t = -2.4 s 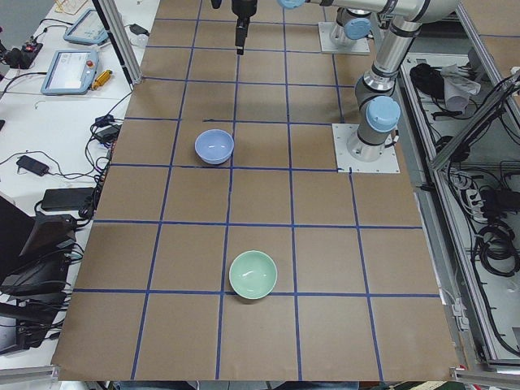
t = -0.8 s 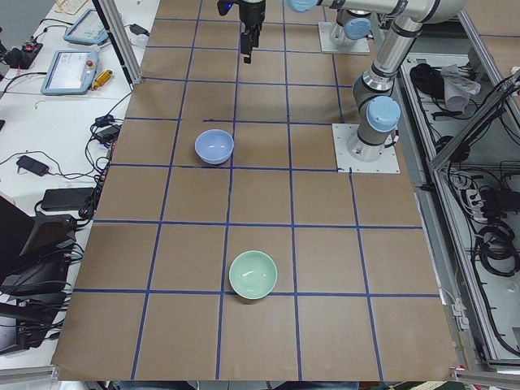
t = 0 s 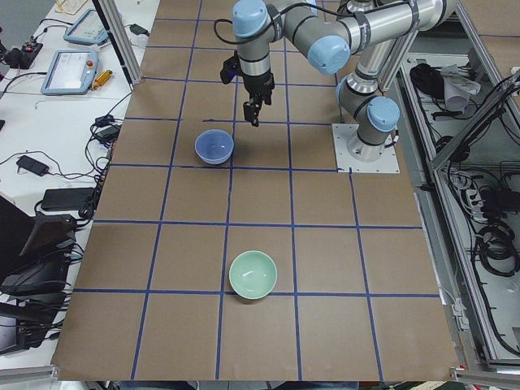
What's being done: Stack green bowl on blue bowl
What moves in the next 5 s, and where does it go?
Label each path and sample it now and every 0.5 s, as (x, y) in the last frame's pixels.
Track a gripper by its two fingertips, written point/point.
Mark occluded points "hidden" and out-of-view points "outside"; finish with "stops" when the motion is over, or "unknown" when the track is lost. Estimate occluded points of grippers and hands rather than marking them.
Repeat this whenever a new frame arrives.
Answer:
black two-finger gripper: (255, 126)/(266, 110) (262, 168)/(279, 154) (269, 210)/(292, 197) (268, 243)/(296, 231) (259, 267)/(290, 256) (257, 272)/(289, 264) (257, 274)/(289, 267) (257, 275)/(289, 271) (260, 275)/(285, 272) (264, 274)/(280, 273) (269, 274)/(274, 273)

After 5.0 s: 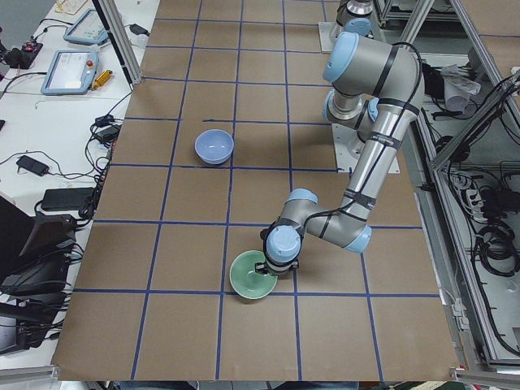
green bowl: (253, 275) (252, 273) (250, 272) (247, 269) (231, 224) (215, 177) (199, 131) (202, 123) (208, 129) (213, 135) (213, 140)
black two-finger gripper: (269, 274)/(274, 273) (268, 273)/(273, 272) (268, 271)/(273, 271) (266, 268)/(270, 267) (250, 225)/(255, 225) (234, 180)/(238, 180) (217, 135)/(221, 136) (221, 128)/(225, 128) (225, 133)/(229, 134) (230, 139)/(234, 140) (224, 137)/(241, 139)

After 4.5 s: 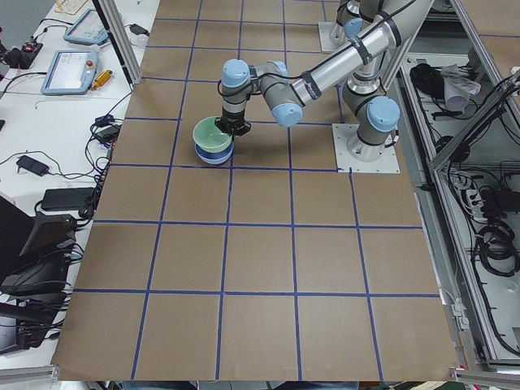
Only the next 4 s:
black two-finger gripper: (230, 139)/(234, 140) (224, 137)/(241, 139) (221, 127)/(247, 127) (225, 96)/(251, 91) (230, 79)/(251, 71) (236, 68)/(250, 60) (242, 59)/(248, 50) stops

